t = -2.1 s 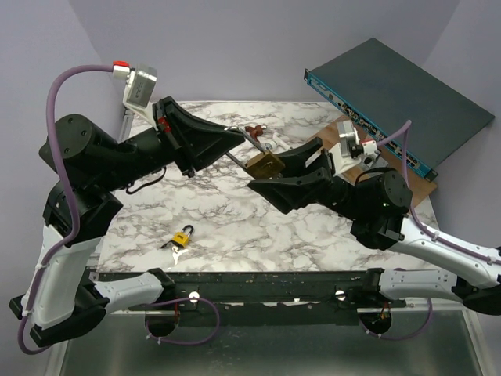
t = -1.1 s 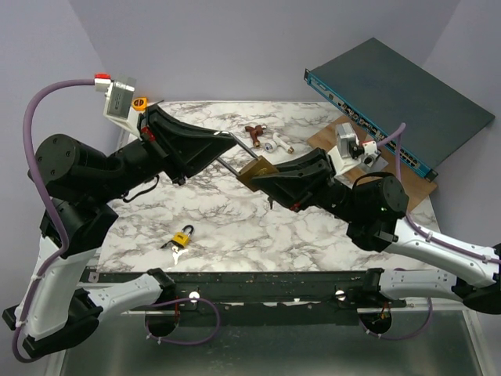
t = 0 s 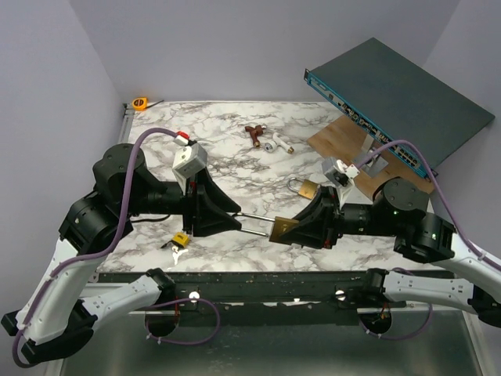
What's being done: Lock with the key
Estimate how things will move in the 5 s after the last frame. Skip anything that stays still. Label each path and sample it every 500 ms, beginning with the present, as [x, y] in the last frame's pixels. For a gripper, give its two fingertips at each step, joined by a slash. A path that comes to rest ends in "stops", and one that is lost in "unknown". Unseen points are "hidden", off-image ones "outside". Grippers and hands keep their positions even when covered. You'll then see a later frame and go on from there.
long-shackle brass padlock: [268, 227] [272, 226] [272, 226] [271, 229] [264, 232] [259, 231] [259, 224] [260, 217] [261, 213] [261, 207] [261, 206]
robot's left gripper: [242, 211]/[243, 225] [243, 217]/[244, 226] [244, 219]/[244, 223] [243, 224]/[243, 224] [230, 234]/[230, 235] [229, 228]/[229, 229] [233, 219]/[233, 220] [238, 213]/[238, 214] [241, 207]/[241, 207] [244, 198]/[244, 198] [245, 196]/[245, 197]
robot's right gripper: [279, 234]/[279, 230] [283, 233]/[283, 229] [283, 233]/[283, 229] [282, 234]/[282, 230] [270, 240]/[269, 236] [266, 233]/[265, 229] [267, 227]/[266, 223] [266, 222]/[267, 219] [266, 218]/[267, 214] [264, 211]/[266, 208] [265, 209]/[266, 206]

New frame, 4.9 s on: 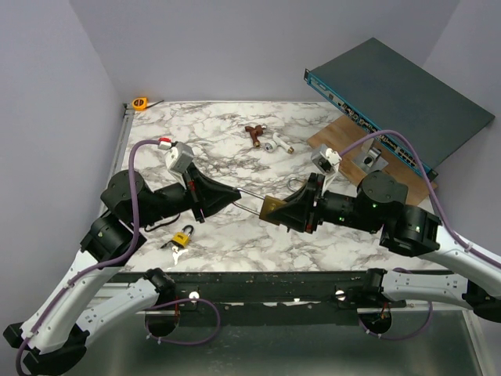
long-shackle brass padlock: [261, 206] [261, 208] [261, 211] [261, 220] [259, 219] [258, 211] [261, 190] [258, 199] [255, 199] [254, 196] [256, 192]
robot's left gripper: [244, 197]/[245, 197] [245, 199]/[245, 199] [245, 207]/[245, 207] [245, 219]/[245, 220] [243, 218]/[243, 219] [246, 207]/[246, 208] [247, 200]/[247, 201] [254, 218]/[254, 219] [251, 219]/[251, 219] [249, 214]/[249, 215] [250, 210]/[250, 211]
robot's right gripper: [265, 210]/[266, 207] [265, 210]/[266, 206] [266, 214]/[266, 211] [266, 222]/[266, 217] [263, 221]/[263, 216] [262, 215]/[263, 210] [262, 179]/[262, 175] [249, 174]/[250, 170] [247, 176]/[247, 173] [246, 175]/[247, 171] [247, 171]/[248, 168]

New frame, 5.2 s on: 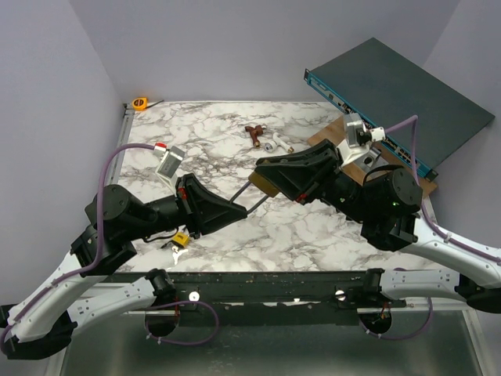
long-shackle brass padlock: [257, 190] [259, 187] [266, 179] [273, 169] [274, 170] [271, 170] [262, 189] [256, 188] [250, 191] [244, 204] [233, 242]
robot's left gripper: [250, 209]/[250, 210] [251, 206]/[251, 206] [256, 192]/[256, 192] [263, 186]/[263, 187] [266, 185]/[266, 186] [265, 185]/[265, 186] [264, 225]/[264, 226] [249, 225]/[250, 225] [247, 205]/[248, 206] [238, 228]/[238, 229] [222, 267]/[222, 269]
robot's right gripper: [249, 171]/[249, 167] [251, 169]/[252, 165] [262, 156]/[262, 153] [270, 149]/[269, 146] [273, 148]/[272, 145] [264, 150]/[264, 148] [238, 176]/[240, 174] [241, 203]/[246, 198] [248, 228]/[260, 215] [270, 222]/[284, 201] [261, 232]/[269, 212]

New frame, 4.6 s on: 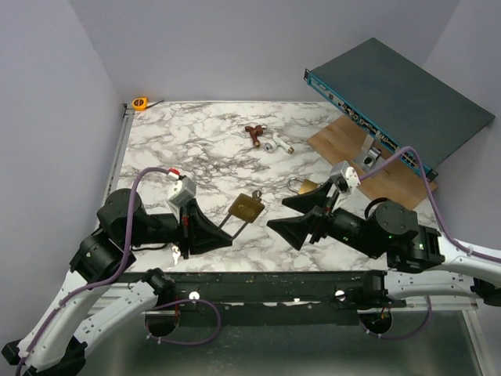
long-shackle brass padlock: [240, 215] [232, 249] [231, 256] [229, 260] [229, 262] [235, 225] [236, 183] [240, 163] [245, 165] [243, 170] [239, 173]
robot's left gripper: [234, 240]/[234, 241] [221, 270]/[221, 272] [219, 278]/[219, 279] [218, 281]/[218, 282] [216, 282]/[216, 283] [220, 267]/[221, 268] [239, 199]/[240, 199] [244, 174]/[245, 173] [251, 175]/[252, 174] [243, 184]/[252, 174] [232, 189]/[243, 179]
robot's right gripper: [267, 221]/[280, 201] [259, 235]/[265, 214] [252, 243]/[254, 230] [247, 246]/[248, 241] [252, 241]/[253, 241] [273, 205]/[273, 205] [273, 186]/[273, 186] [259, 182]/[259, 182] [260, 173]/[260, 173] [253, 166]/[253, 166] [260, 180]/[260, 180]

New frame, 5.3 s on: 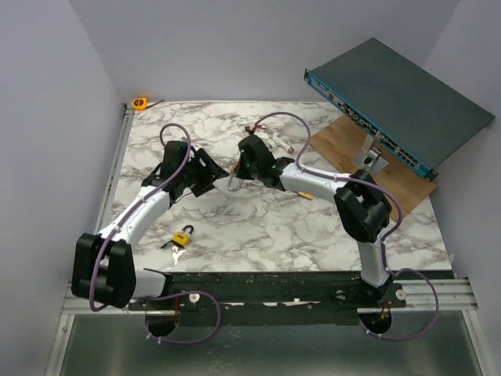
yellow padlock with keys: [182, 237] [182, 237] [183, 237] [191, 234] [199, 228] [200, 226] hidden hidden [206, 226] stops
robot's left gripper: [214, 185]/[227, 174] [184, 208]/[200, 193] [182, 232]/[198, 217] [189, 232]/[202, 219] [203, 220]/[204, 219] [212, 205]/[216, 200] [186, 226]/[210, 213] [197, 234]/[222, 226] [196, 231]/[217, 220] [201, 232]/[217, 218] [203, 230]/[212, 221]
robot's right gripper: [237, 171]/[237, 171] [232, 180]/[245, 181] [238, 174]/[251, 176] [244, 178]/[258, 180] [250, 193]/[262, 194] [232, 219]/[245, 217] [245, 209]/[259, 208] [259, 208]/[274, 207] [259, 210]/[275, 209] stops

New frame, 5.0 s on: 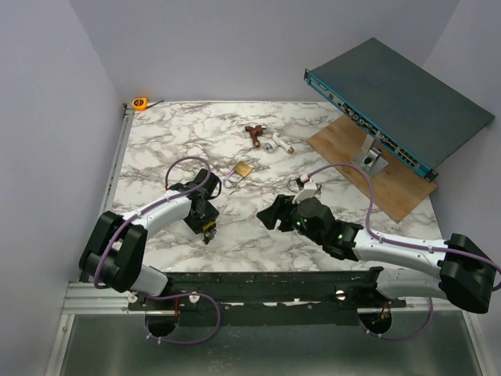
yellow padlock with keys: [207, 224] [222, 214] [234, 207] [243, 203] [247, 201] [254, 198] [267, 198] [264, 217] [261, 231] [257, 232] [256, 230]
robot's left gripper: [203, 230]/[212, 221] [217, 224]/[226, 215] [240, 208]/[248, 199] [248, 205]/[256, 196] [252, 204]/[260, 194] [254, 203]/[265, 190] [227, 181]/[246, 182] [240, 204]/[242, 219] [241, 216]/[240, 228] [245, 228]/[244, 234] [243, 225]/[243, 232]
robot's right gripper: [258, 213]/[273, 212] [253, 217]/[268, 215] [243, 214]/[259, 211] [246, 198]/[258, 198] [246, 197]/[255, 197] [251, 194]/[258, 194] [263, 206]/[267, 201] [264, 232]/[265, 224] [263, 240]/[262, 231] [259, 238]/[258, 229] [258, 237]/[257, 228]

